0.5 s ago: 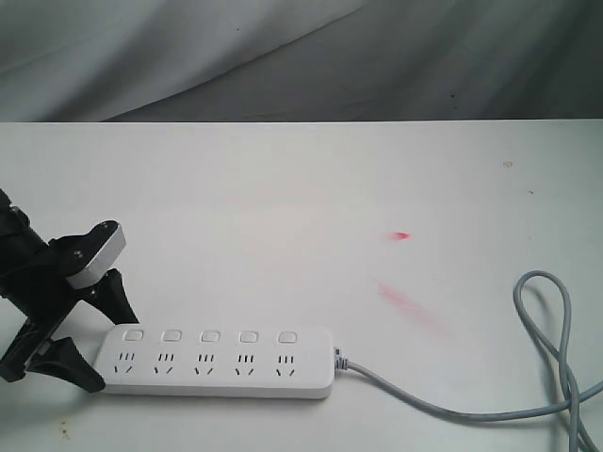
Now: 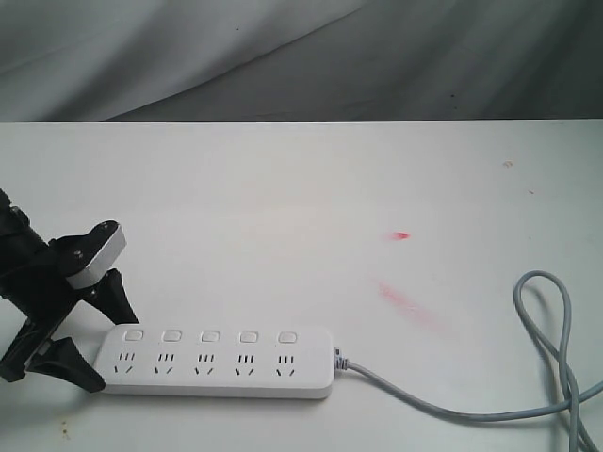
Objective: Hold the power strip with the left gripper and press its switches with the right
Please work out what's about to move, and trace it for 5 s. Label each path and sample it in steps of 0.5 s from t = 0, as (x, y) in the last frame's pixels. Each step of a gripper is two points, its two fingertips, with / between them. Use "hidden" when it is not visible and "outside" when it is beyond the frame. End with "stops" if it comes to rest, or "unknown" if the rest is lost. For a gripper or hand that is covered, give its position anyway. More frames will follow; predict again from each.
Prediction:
robot's left gripper: (134, 332)/(103, 388) (134, 332)/(103, 388) (134, 332)/(103, 388) (134, 332)/(103, 388) (134, 332)/(103, 388) (134, 332)/(103, 388) (140, 315)/(107, 390) (119, 138)/(148, 186) (106, 39)/(107, 40) outside/(31, 1) outside

